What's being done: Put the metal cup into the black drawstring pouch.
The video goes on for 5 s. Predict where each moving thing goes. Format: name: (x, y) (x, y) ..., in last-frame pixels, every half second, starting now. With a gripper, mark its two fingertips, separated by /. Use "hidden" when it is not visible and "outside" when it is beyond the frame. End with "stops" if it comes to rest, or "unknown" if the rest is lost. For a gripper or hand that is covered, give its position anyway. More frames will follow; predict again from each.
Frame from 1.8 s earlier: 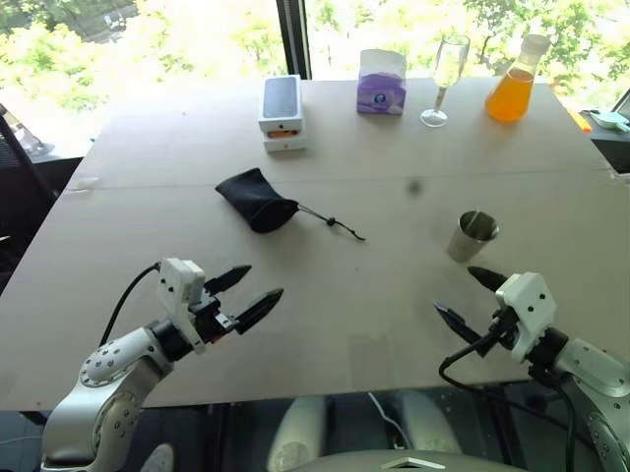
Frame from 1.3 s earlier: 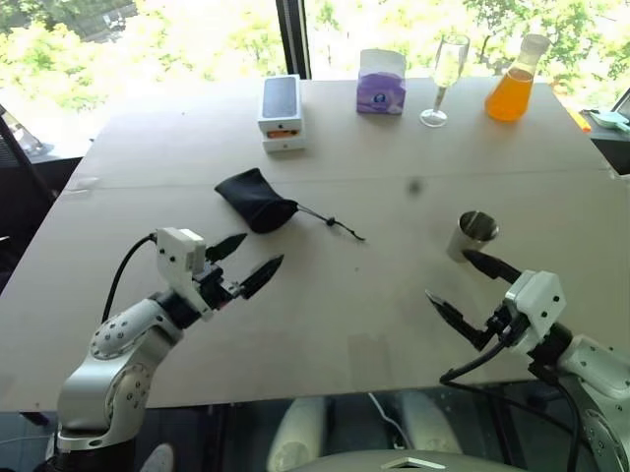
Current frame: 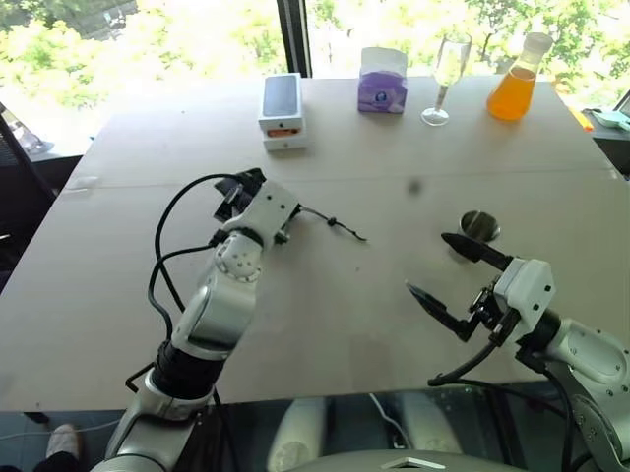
black drawstring pouch: (257, 201) (257, 201) (257, 201) (290, 214) (306, 223) (306, 225) (314, 225) (321, 224) (323, 225) (327, 226) (320, 212)
metal cup: (472, 236) (472, 236) (472, 236) (472, 236) (477, 236) (478, 237) (437, 224) (396, 212) (372, 219) (362, 232) (355, 213)
left gripper: (261, 180)/(297, 209) (268, 190)/(292, 210) (275, 201)/(286, 211) (320, 211)/(323, 216) (334, 217)/(336, 222) (335, 218)/(337, 223) (342, 220)/(344, 225) (350, 222)/(351, 228) (355, 223)/(355, 229) (363, 223)/(363, 230) (355, 208)/(356, 215)
right gripper: (441, 234)/(406, 282) (442, 235)/(407, 283) (444, 235)/(408, 283) (465, 216)/(429, 262) (474, 222)/(467, 251) (470, 231)/(462, 242) (434, 217)/(428, 225) (399, 203)/(394, 208) (373, 210)/(369, 214) (364, 223)/(359, 227) (354, 210)/(350, 215)

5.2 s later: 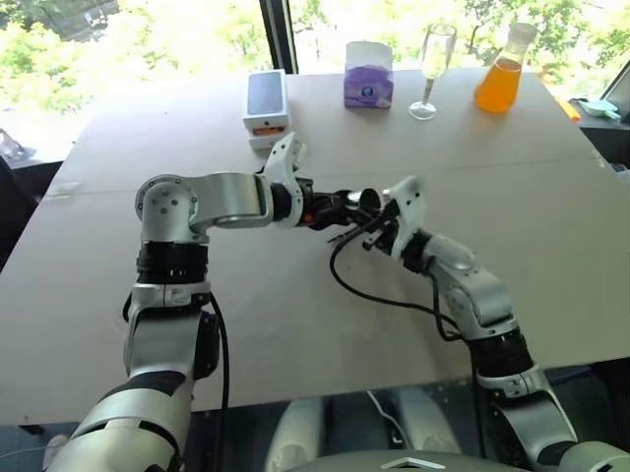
black drawstring pouch: (317, 206) (307, 191) (307, 191) (313, 193) (307, 202) (304, 206) (315, 206) (325, 206) (323, 211) (323, 225) (321, 220)
metal cup: (352, 205) (341, 185) (339, 185) (343, 186) (341, 198) (339, 203) hidden hidden hidden hidden hidden
left gripper: (352, 203)/(353, 209) (339, 190)/(342, 198) (333, 185)/(341, 198) (340, 193)/(347, 204) (335, 197)/(339, 205) (330, 193)/(332, 198) (344, 182)/(346, 188) (358, 172)/(361, 177) (348, 192)/(351, 198) (344, 207)/(346, 213) (340, 204)/(343, 210)
right gripper: (350, 205)/(346, 209) (342, 193)/(337, 198) (339, 193)/(334, 198) (344, 194)/(339, 199) (340, 203)/(335, 208) (334, 205)/(329, 210) (329, 202)/(325, 207) (325, 199)/(321, 204) (310, 212)/(306, 218) (320, 218)/(313, 230) (348, 215)/(332, 235)

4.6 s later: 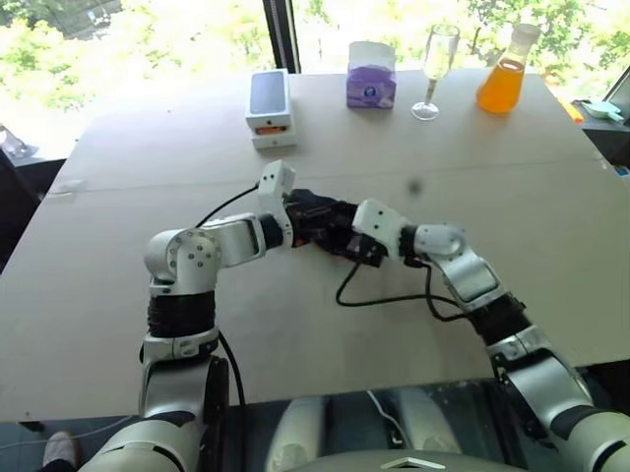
black drawstring pouch: (322, 222) (321, 219) (319, 216) (313, 211) (309, 210) (311, 210) (315, 210) (323, 208) (344, 203) (358, 200) (363, 196)
left gripper: (344, 206)/(346, 211) (340, 204)/(342, 210) (335, 202)/(338, 208) (326, 200)/(328, 206) (320, 199)/(322, 205) (322, 199)/(325, 205) (325, 199)/(328, 205) (329, 196)/(334, 202) (346, 172)/(359, 182) (385, 127)/(402, 141) (395, 107)/(412, 117)
right gripper: (332, 214)/(320, 236) (352, 215)/(336, 235) (372, 215)/(351, 234) (369, 220)/(362, 230) (373, 219)/(364, 227) (387, 210)/(376, 217) (410, 199)/(403, 204) (429, 187)/(425, 191) (434, 155)/(430, 159) (435, 82)/(431, 88) (427, 65)/(423, 71)

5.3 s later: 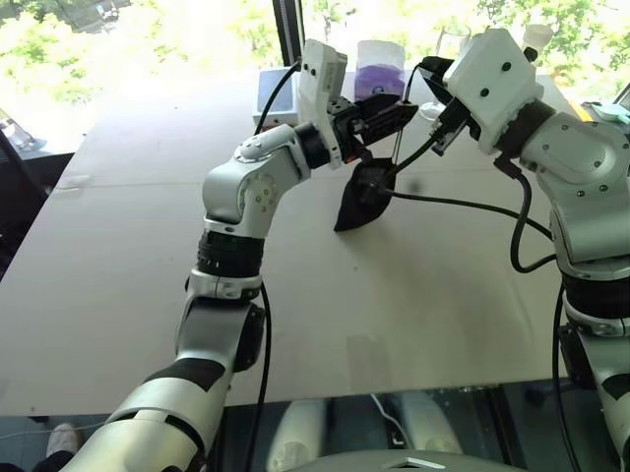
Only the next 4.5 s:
black drawstring pouch: (365, 194) (365, 193) (370, 194) (361, 204) (341, 209) (338, 208) (330, 220) stops
left gripper: (402, 97)/(418, 107) (403, 118)/(413, 125) (389, 158)/(395, 162) (363, 185)/(368, 190) (319, 216)/(326, 222) (245, 241)/(264, 250) (219, 265)/(243, 276) (216, 271)/(250, 290) (214, 286)/(252, 305) (213, 300)/(252, 319)
right gripper: (422, 60)/(418, 66) (442, 53)/(437, 58) (487, 58)/(481, 65) (497, 128)/(486, 137) (476, 190)/(446, 214) (470, 233)/(437, 266) (485, 250)/(454, 286) (484, 254)/(453, 292) (479, 261)/(450, 303) (478, 266)/(450, 309)

